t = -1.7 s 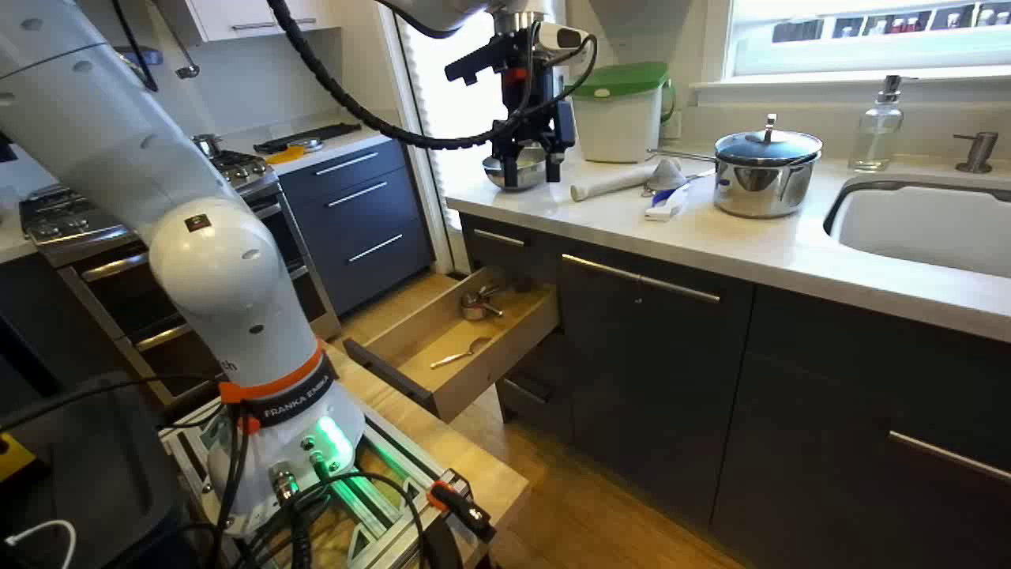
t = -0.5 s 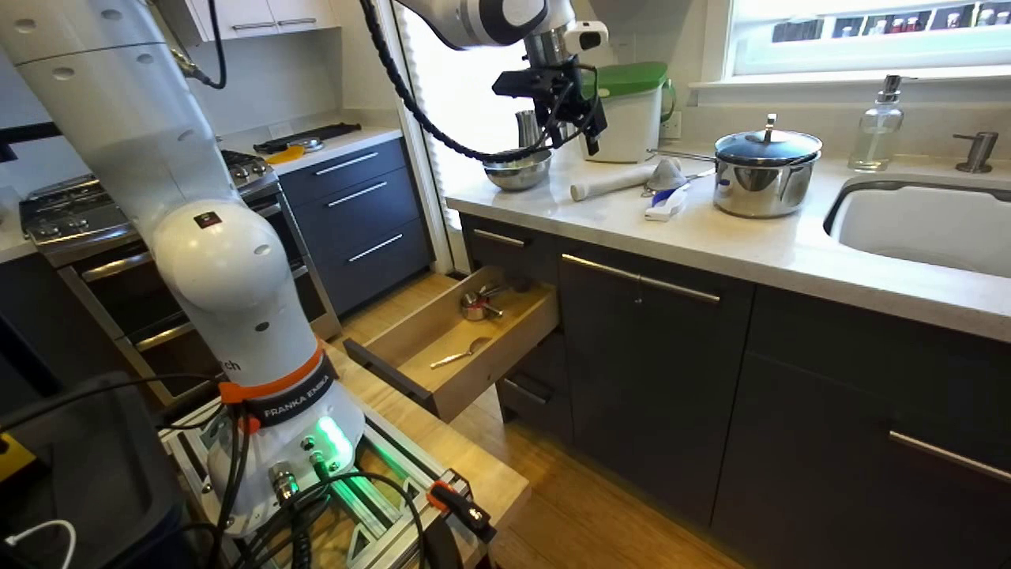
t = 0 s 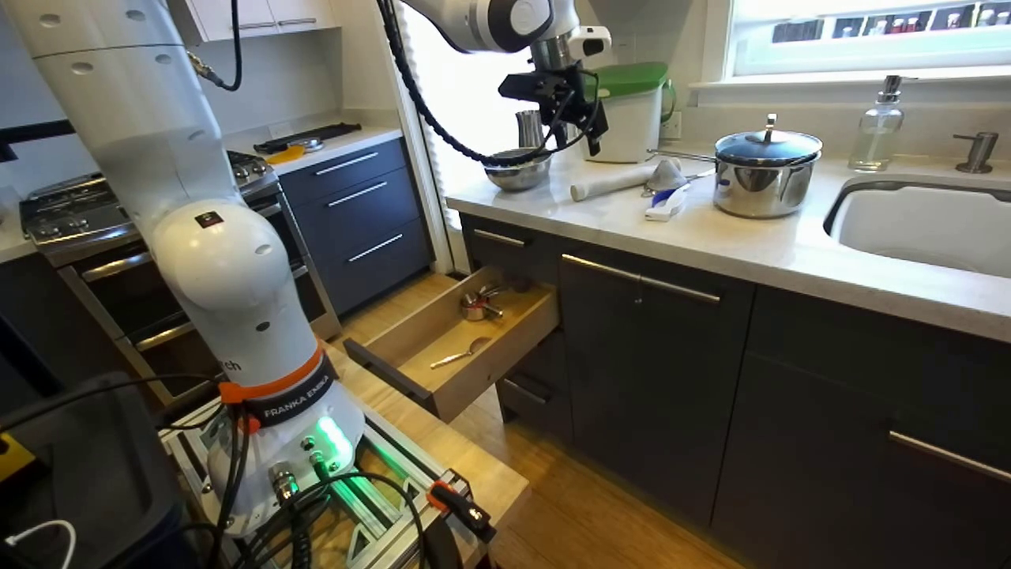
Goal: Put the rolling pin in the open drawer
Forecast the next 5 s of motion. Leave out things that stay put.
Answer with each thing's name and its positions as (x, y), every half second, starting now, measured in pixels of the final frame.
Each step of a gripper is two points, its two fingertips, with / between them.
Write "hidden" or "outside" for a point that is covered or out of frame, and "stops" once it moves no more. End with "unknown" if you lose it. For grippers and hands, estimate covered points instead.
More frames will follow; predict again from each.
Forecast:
white rolling pin: (614, 182) (614, 182) (614, 182) (614, 182) (615, 180) (616, 170) (617, 160) (611, 149) (597, 135) (568, 122) (519, 114)
gripper: (595, 154)/(563, 147) (614, 170)/(588, 161) (601, 177)/(578, 169) (599, 189)/(578, 178) (600, 196)/(584, 187) (600, 194)/(592, 190) (605, 172)/(597, 169) (590, 150)/(583, 146) (581, 134)/(574, 129) (546, 115)/(537, 111) (496, 101)/(487, 98)

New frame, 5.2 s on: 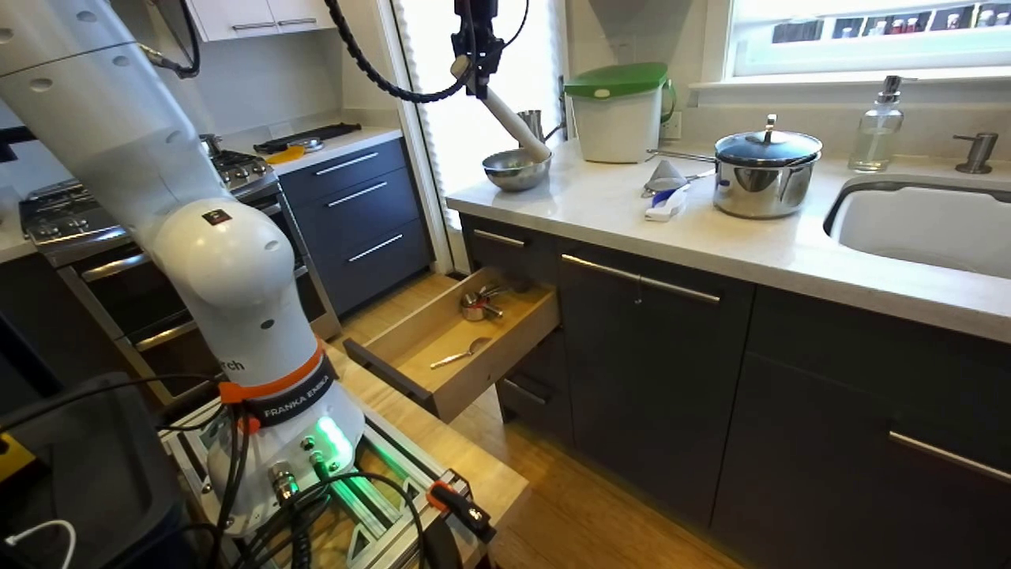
white rolling pin: (502, 112) (501, 115) (473, 135) (444, 155) (423, 189) (425, 234) (429, 244) (435, 266) (438, 278) (447, 289) (457, 299)
gripper: (484, 99)/(475, 97) (480, 102)/(471, 100) (450, 105)/(441, 105) (420, 129)/(411, 128) (399, 170)/(392, 166) (403, 212)/(396, 207) (408, 217)/(402, 212) (410, 251)/(404, 246) (414, 271)/(409, 265) (420, 281)/(415, 275) (435, 295)/(430, 290)

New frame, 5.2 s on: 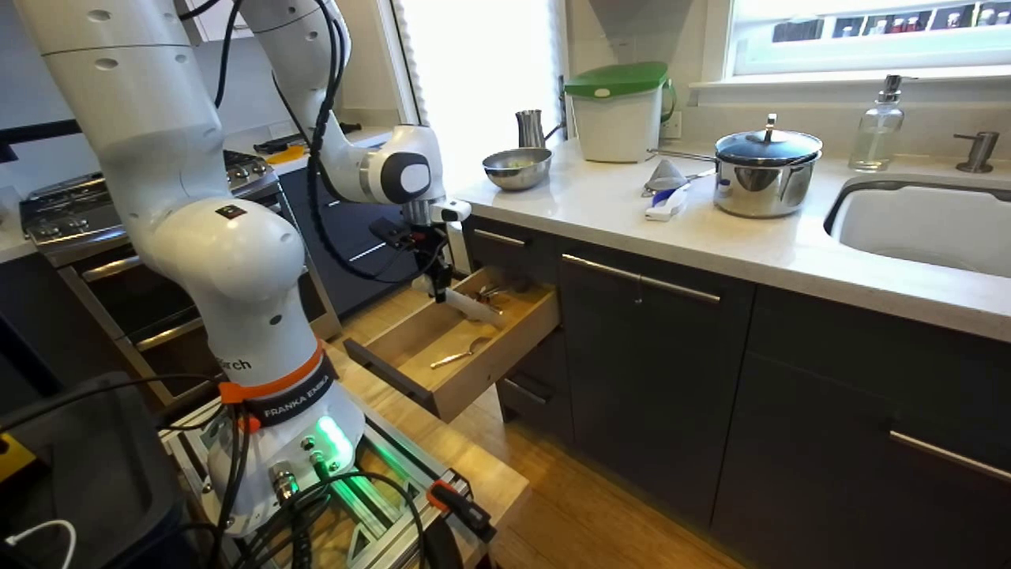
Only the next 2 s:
white rolling pin: (460, 302) (465, 308) (468, 311) (468, 321) (468, 330)
gripper: (440, 301)/(434, 296) (447, 308)/(441, 303) (449, 312)/(442, 308) (448, 332)/(438, 323) (440, 331)/(437, 328)

